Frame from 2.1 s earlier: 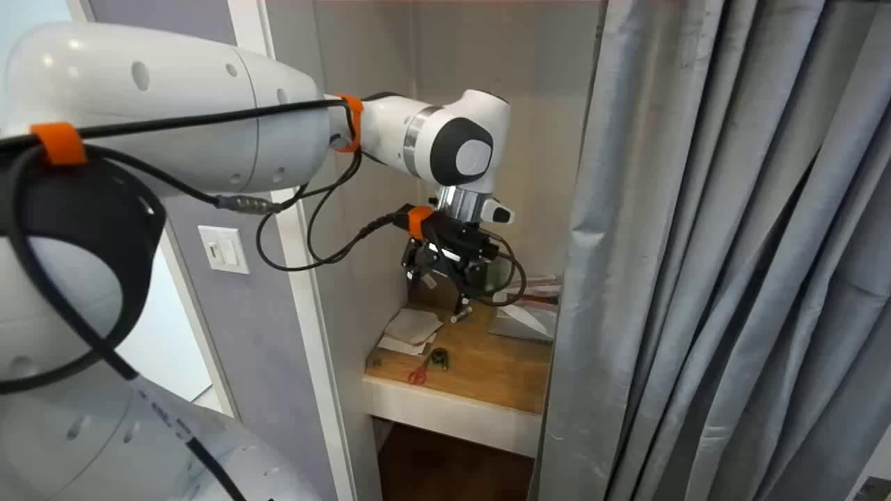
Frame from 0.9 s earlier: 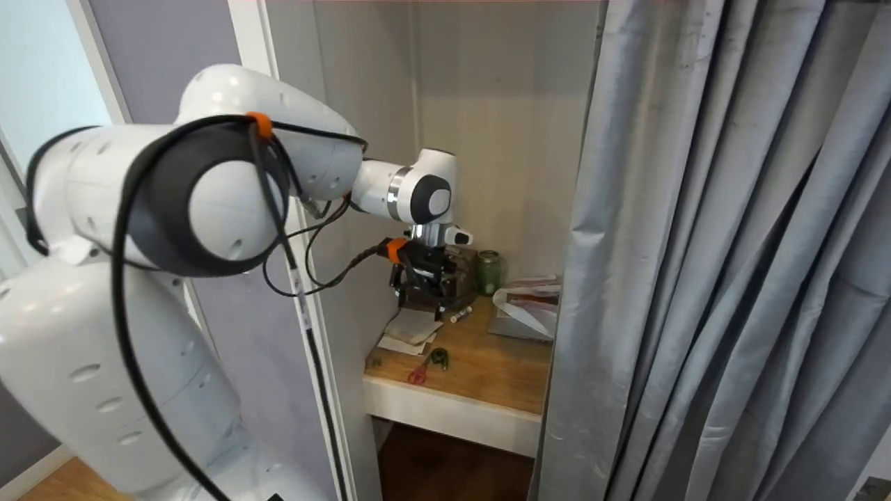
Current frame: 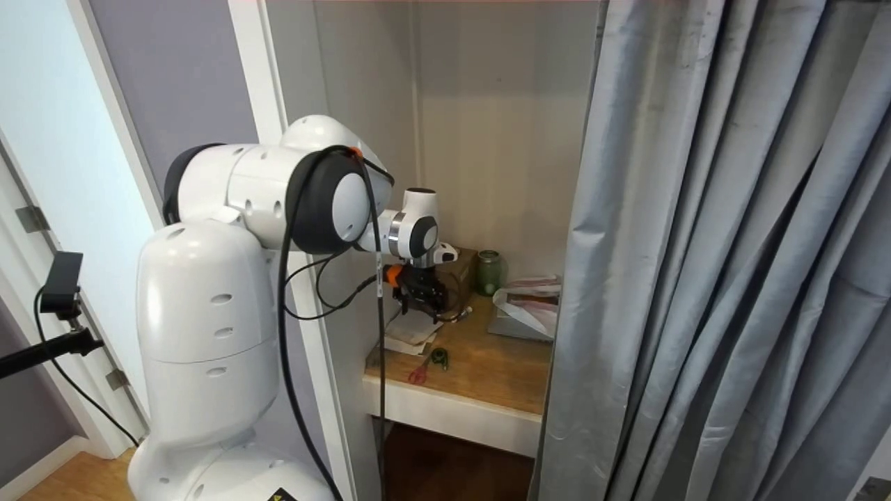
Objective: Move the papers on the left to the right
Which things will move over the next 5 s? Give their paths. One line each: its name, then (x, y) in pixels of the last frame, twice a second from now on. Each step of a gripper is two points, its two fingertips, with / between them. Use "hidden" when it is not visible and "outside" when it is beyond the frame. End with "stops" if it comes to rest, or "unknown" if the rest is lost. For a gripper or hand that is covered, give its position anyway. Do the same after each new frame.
gripper: (436, 322)/(408, 313) (434, 327)/(406, 317) (425, 330)/(399, 322) (415, 322)/(403, 318) (410, 322)/(409, 322) (411, 326)/(411, 326) (417, 326)/(416, 326) (418, 328)/(418, 328) (420, 329)/(420, 329) (432, 330)/(432, 330) (434, 330)/(434, 330)

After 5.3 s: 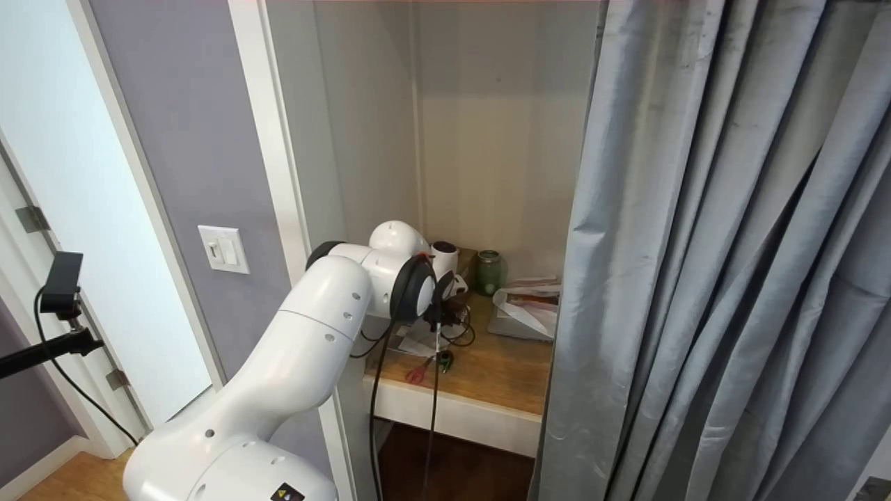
gripper: (434, 330)/(434, 330) (432, 330)/(431, 330) (425, 329)/(425, 329) (427, 330)/(420, 328) (428, 326)/(408, 323) (429, 323)/(405, 320) (429, 323)/(405, 320) (429, 323)/(405, 320) (428, 321)/(408, 317) (422, 314)/(414, 312) (408, 314)/(408, 314)

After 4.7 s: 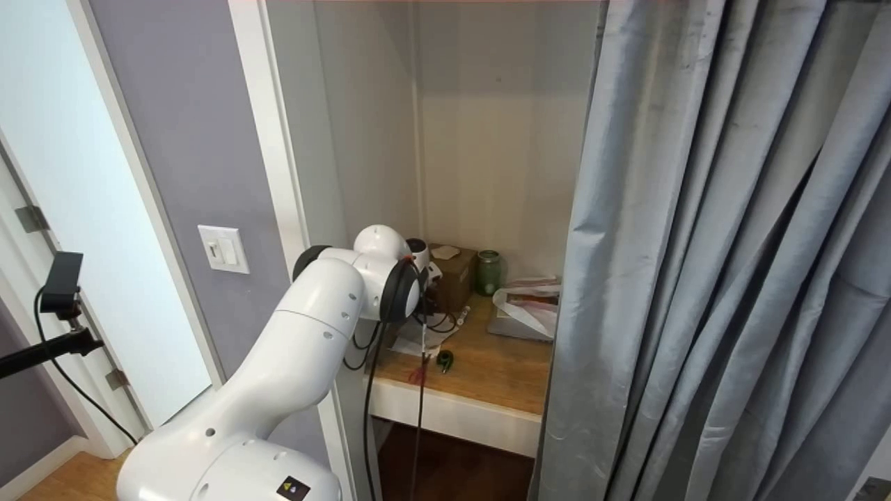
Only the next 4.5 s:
stack of papers: (425, 337) (425, 337) (425, 337) (428, 337) (438, 339) (447, 341) (456, 343) stops
green tape dispenser: (445, 360) (445, 360) (445, 360) (446, 361) (451, 364) (458, 368) (465, 372) stops
gripper: (418, 313)/(414, 312) (406, 316)/(405, 316) (400, 323)/(400, 323) (405, 326)/(405, 326) (414, 329)/(414, 329) (423, 330)/(423, 330) (430, 334)/(430, 334) (435, 335)/(435, 335) (433, 318)/(421, 316) (442, 302)/(417, 301)

